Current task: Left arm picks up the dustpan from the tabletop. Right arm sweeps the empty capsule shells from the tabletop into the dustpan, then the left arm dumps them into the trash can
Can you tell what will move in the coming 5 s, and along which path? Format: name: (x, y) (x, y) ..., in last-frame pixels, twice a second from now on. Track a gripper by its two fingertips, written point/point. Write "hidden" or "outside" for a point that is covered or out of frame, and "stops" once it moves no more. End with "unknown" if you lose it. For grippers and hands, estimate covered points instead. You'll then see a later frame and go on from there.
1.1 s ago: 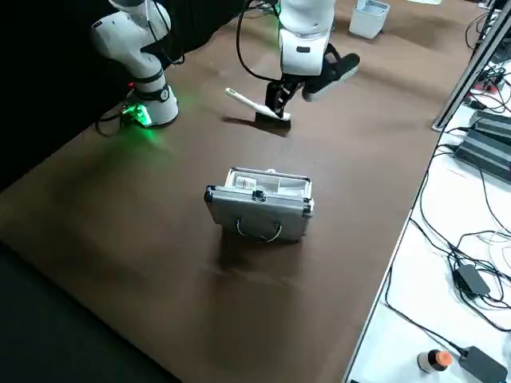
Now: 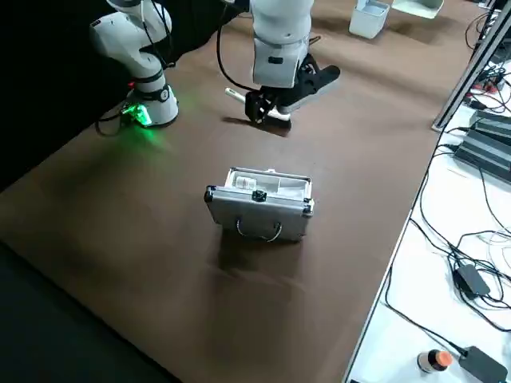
pale green dustpan: (418, 2) (412, 5) (406, 8) (402, 8) (397, 8) stops
robot's right gripper: (264, 123)/(295, 105) (271, 112)/(301, 94) (292, 83)/(317, 65) (287, 83)/(313, 65) (289, 73)/(314, 55) (299, 64)/(321, 45) (301, 64)/(323, 45) (298, 71)/(320, 53) (299, 70)/(317, 52) (303, 60)/(319, 42) (304, 53)/(319, 35)

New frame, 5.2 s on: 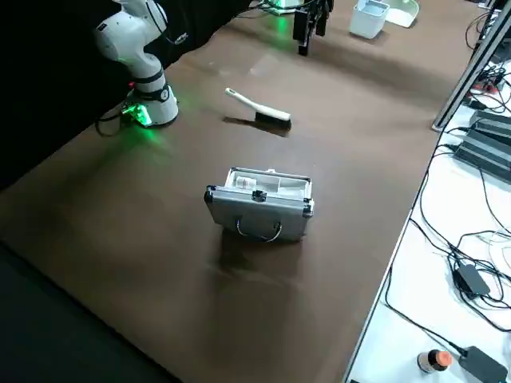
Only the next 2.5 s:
robot's right gripper: (304, 53)/(319, 35) (308, 47)/(323, 29) (318, 46)/(330, 28) (315, 43)/(328, 25) stops

